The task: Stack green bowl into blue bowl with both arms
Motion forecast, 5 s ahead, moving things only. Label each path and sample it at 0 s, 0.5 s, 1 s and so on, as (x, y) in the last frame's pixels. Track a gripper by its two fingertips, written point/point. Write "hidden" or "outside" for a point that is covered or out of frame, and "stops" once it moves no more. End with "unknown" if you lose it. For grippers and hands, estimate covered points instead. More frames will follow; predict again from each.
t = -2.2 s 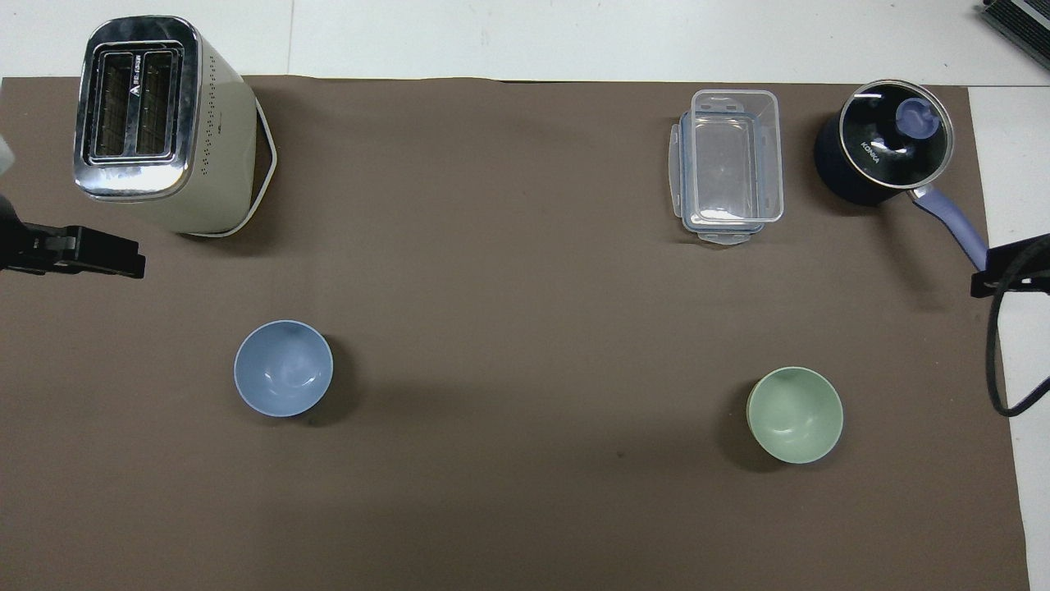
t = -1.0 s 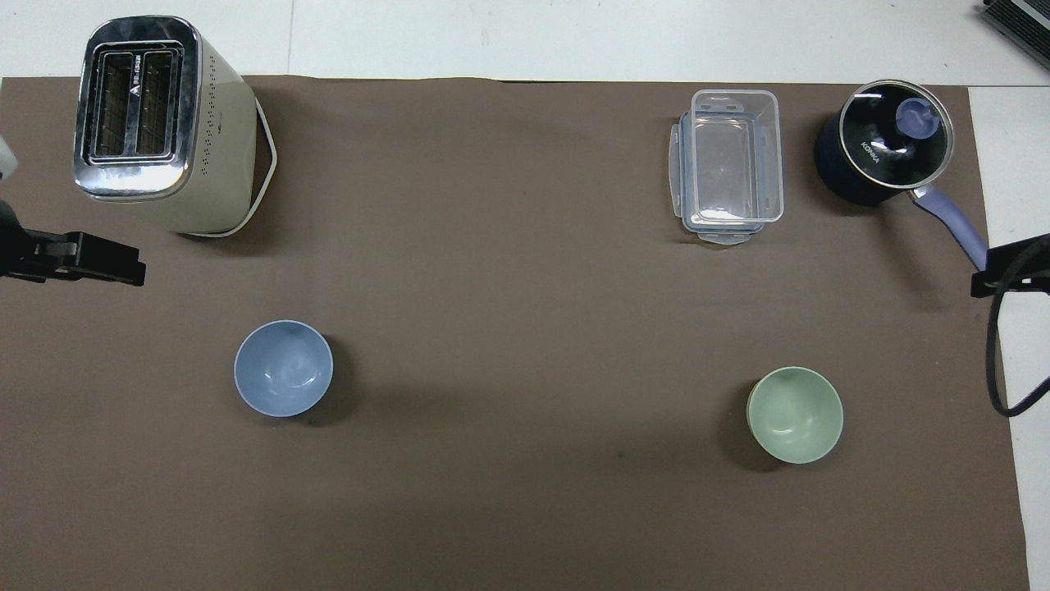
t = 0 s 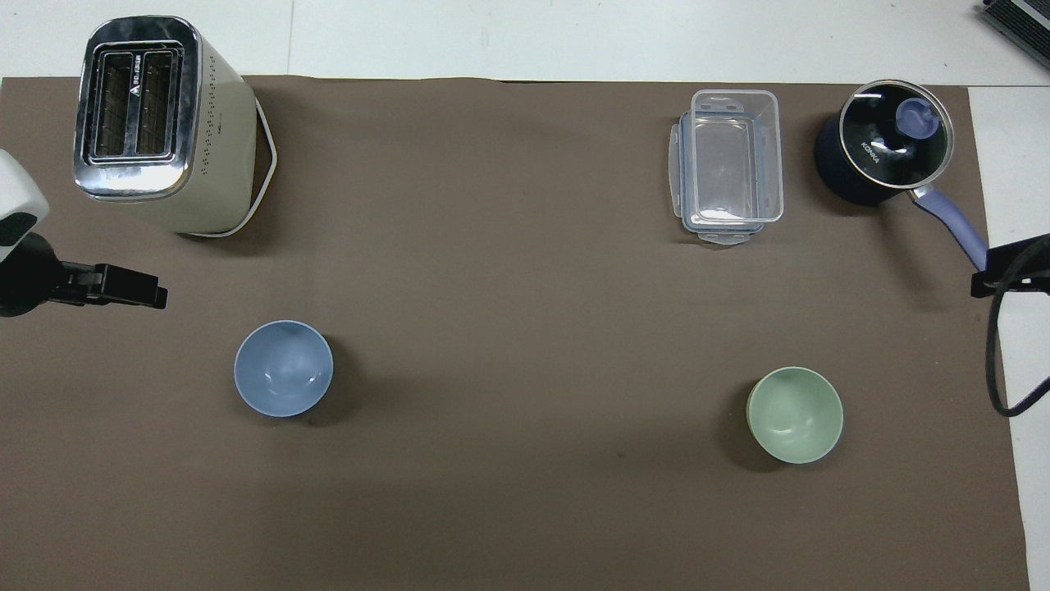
blue bowl: (284, 368) (284, 368) (284, 368) (284, 368) (289, 369) (302, 364) (317, 342) (383, 344) (459, 372) (490, 395) (489, 394)
robot's left gripper: (153, 294)/(76, 293) (191, 313)/(125, 306) (214, 326)/(152, 317) (250, 337)/(196, 331) (287, 352)/(237, 345) (276, 352)/(271, 352) (269, 325)/(266, 325) (342, 335)/(338, 335) (433, 367)/(430, 367) (463, 387)/(450, 387) (450, 348)/(395, 354)
robot's right gripper: outside/(983, 285) outside/(983, 285) outside/(984, 285) outside/(972, 290) outside/(963, 314) stops

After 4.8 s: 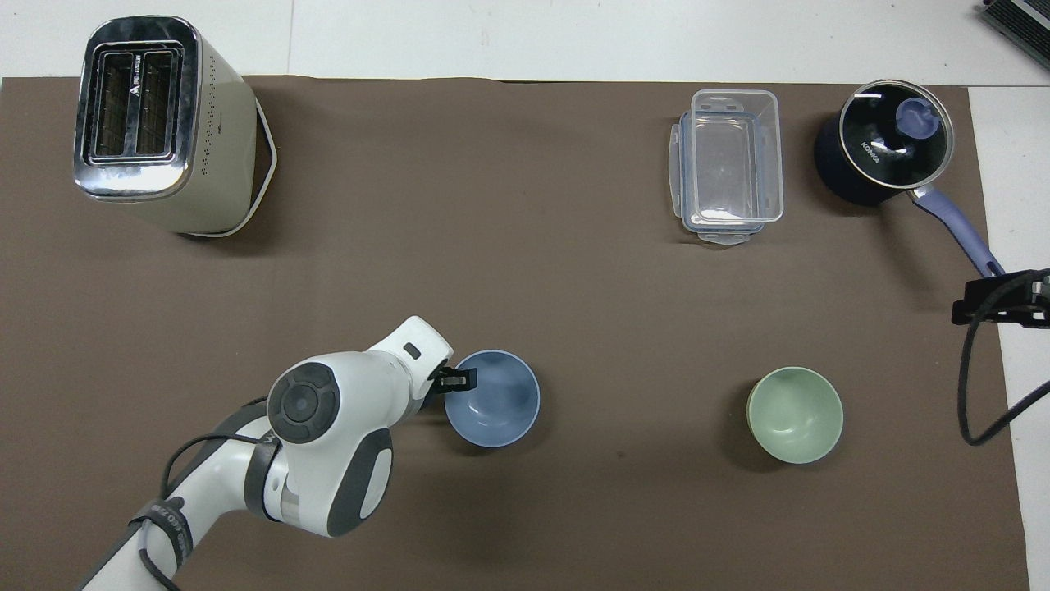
robot's left gripper: (463, 368)/(421, 371) (398, 313)/(337, 319) (250, 276)/(179, 272) (121, 269)/(32, 261) (91, 267)/outside stops
robot's right gripper: outside/(963, 312) outside/(963, 312) outside/(966, 312) (1040, 337)/(949, 315) (951, 359)/(876, 341) (876, 393)/(811, 380) (865, 402)/(803, 393) (864, 412)/(804, 409) (863, 416)/(809, 414) (840, 420)/(821, 420) (834, 411)/(831, 411)

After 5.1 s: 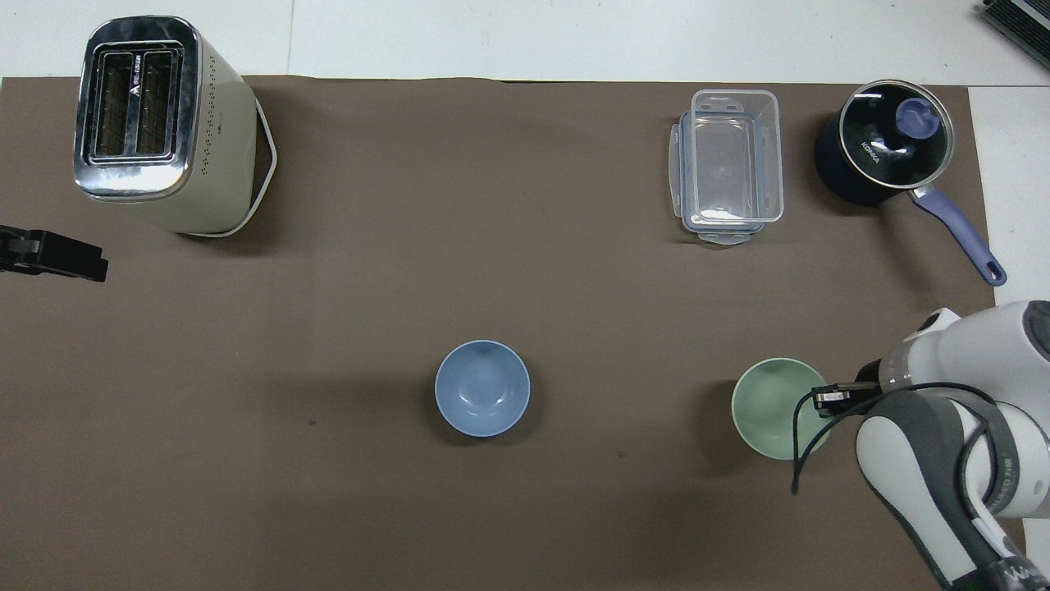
green bowl: (783, 407) (709, 406) (602, 406) (510, 413) (487, 408) (480, 398) (479, 391) stops
robot's right gripper: (830, 409)/(827, 409) (756, 400)/(753, 400) (654, 407)/(651, 407) (558, 417)/(555, 417) (539, 417)/(536, 416) (532, 408)/(529, 408) (527, 400)/(523, 399) (546, 397)/(503, 387) (650, 380)/(582, 365) (830, 329)/(755, 315) (968, 280)/(880, 262)

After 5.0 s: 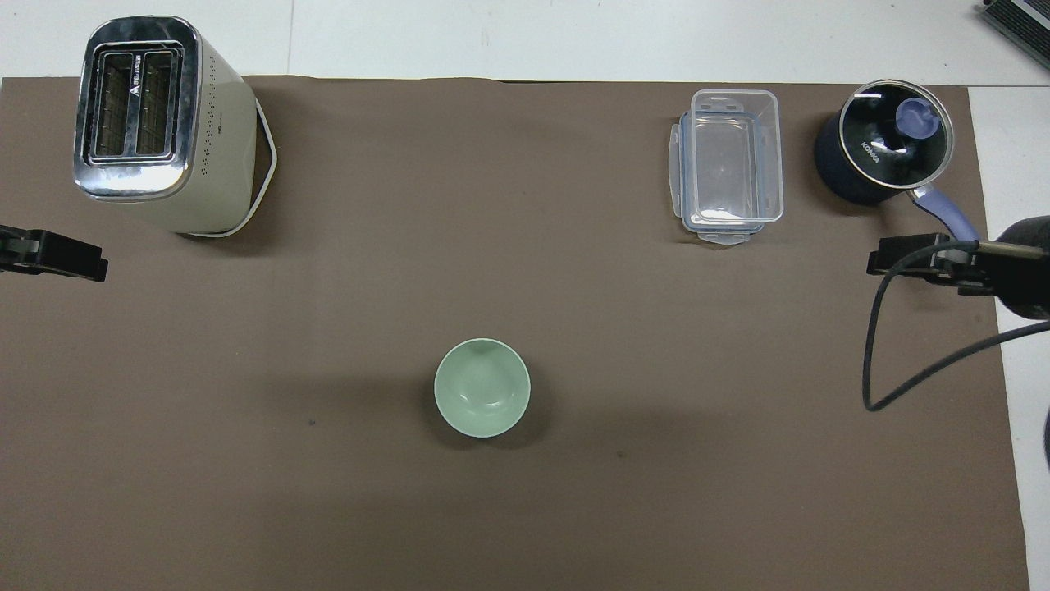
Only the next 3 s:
robot's right gripper: (966, 281)/(878, 262) (1030, 293)/(934, 270) outside/(956, 280) outside/(962, 265) outside/(962, 280) stops

